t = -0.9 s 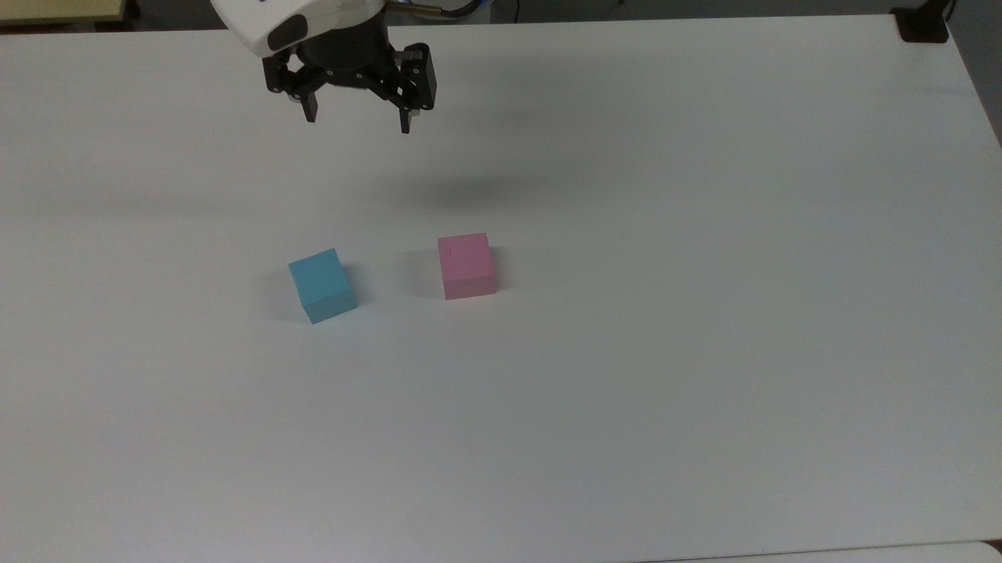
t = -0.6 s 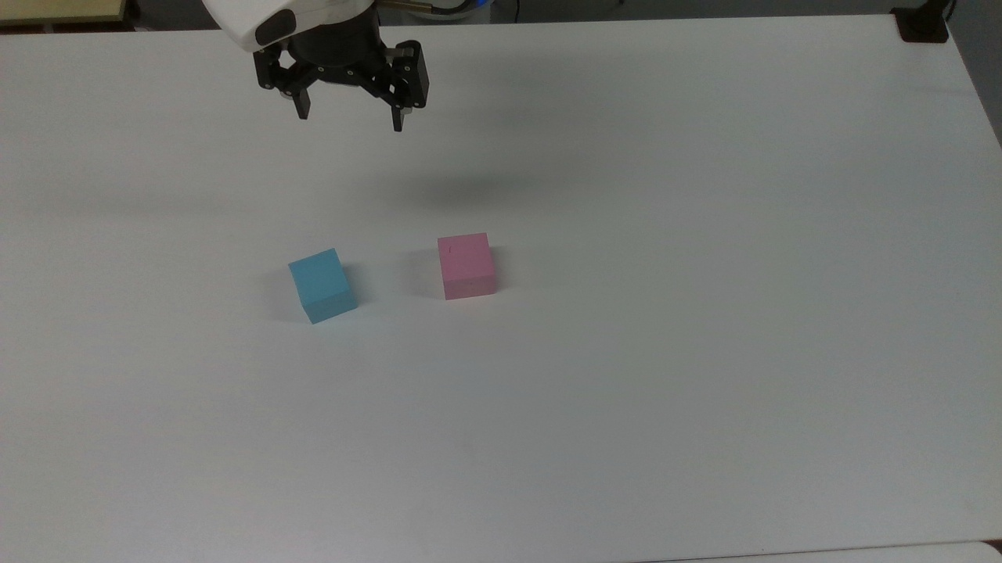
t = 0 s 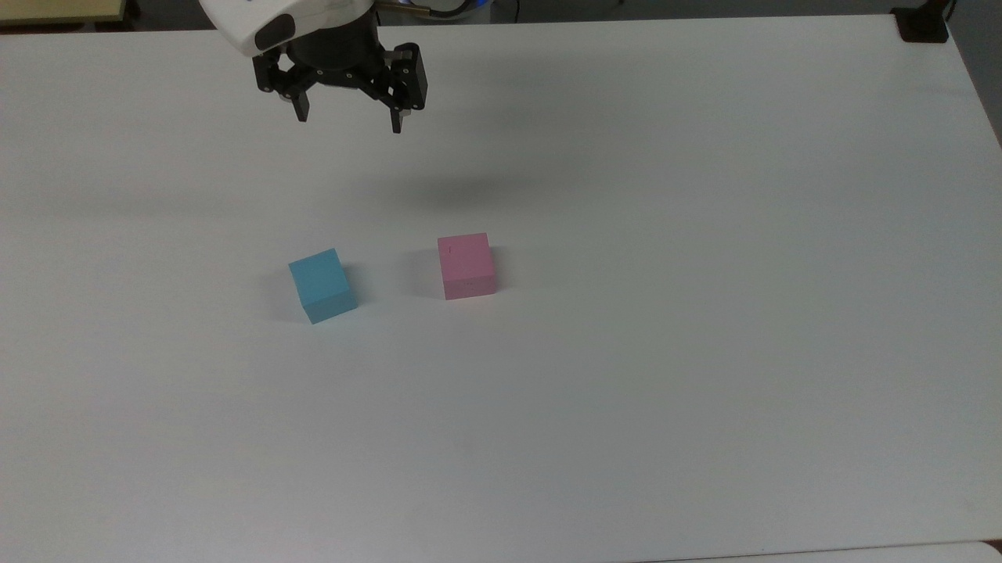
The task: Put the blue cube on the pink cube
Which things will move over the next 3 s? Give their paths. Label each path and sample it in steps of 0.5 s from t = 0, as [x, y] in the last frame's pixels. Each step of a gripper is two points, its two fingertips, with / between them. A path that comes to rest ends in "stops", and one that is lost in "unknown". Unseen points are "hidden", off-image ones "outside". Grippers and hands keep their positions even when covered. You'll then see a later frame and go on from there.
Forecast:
blue cube: [323, 286] [323, 286] [323, 286] [323, 289] [351, 281] [424, 257] [467, 247]
gripper: [308, 116]/[393, 125] [284, 181]/[366, 176] [262, 264]/[336, 256] [285, 288]/[353, 278] [324, 288]/[369, 284] [401, 253]/[446, 252] [454, 243]/[498, 241]

